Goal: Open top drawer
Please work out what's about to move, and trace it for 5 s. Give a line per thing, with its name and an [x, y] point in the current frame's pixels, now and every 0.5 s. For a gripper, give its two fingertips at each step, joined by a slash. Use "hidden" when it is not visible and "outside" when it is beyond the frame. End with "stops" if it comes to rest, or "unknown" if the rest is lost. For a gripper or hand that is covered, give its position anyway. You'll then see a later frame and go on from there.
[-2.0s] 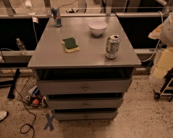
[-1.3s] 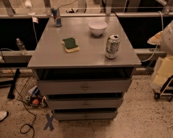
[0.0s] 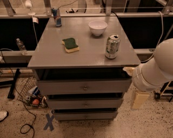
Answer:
robot gripper with yellow fingers: [123, 69]/[134, 109] [122, 69]/[133, 108] [117, 70]/[127, 107] [112, 72]/[120, 106] [109, 73]/[115, 106] [104, 74]/[109, 104] [99, 73]/[103, 102] [97, 73]/[100, 102] [95, 76]/[98, 97] [96, 78]/[97, 92] [97, 80]/[98, 92]

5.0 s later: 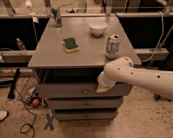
robot gripper with yellow fingers: [97, 80]/[98, 92] [97, 80]/[98, 92] [97, 80]/[98, 92] [97, 80]/[98, 92] [97, 80]/[98, 92] [97, 80]/[98, 92] [97, 80]/[98, 92] [97, 80]/[99, 94] [98, 78]/[100, 96] [100, 77]/[102, 98] [101, 80]/[102, 93]

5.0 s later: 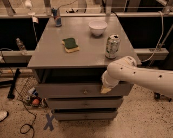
robot gripper with yellow fingers: [101, 80]/[102, 93] [101, 81]/[102, 92] [102, 82]/[103, 92] [103, 82]/[103, 93] [103, 82]/[103, 93] [104, 82]/[104, 94] [104, 82]/[104, 94] [104, 82]/[104, 94] [104, 82]/[104, 94] [105, 81]/[105, 98] [106, 78]/[107, 108]

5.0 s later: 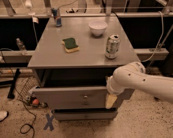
gray wooden top drawer: [85, 84] [85, 84] [85, 84] [85, 84] [85, 86] [85, 87] [85, 88] [85, 88] [85, 89] [85, 91] [85, 92]
robot gripper with yellow fingers: [106, 78]/[107, 108] [106, 80]/[107, 102] [107, 83]/[106, 95] [108, 85]/[108, 96] [110, 88]/[109, 99] [110, 90]/[110, 101] [110, 90]/[110, 102] [111, 91]/[110, 103] [111, 93]/[111, 105] [113, 96]/[112, 109] [113, 97]/[112, 110]

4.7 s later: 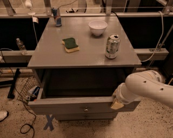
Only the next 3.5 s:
gray wooden top drawer: [85, 91] [85, 93] [85, 94] stops
robot gripper with yellow fingers: [112, 96]/[112, 108] [113, 98]/[112, 111] [114, 100]/[113, 113] [114, 101]/[114, 115] [115, 101]/[114, 115] [119, 92]/[115, 121] [123, 88]/[118, 123] [126, 86]/[120, 122]

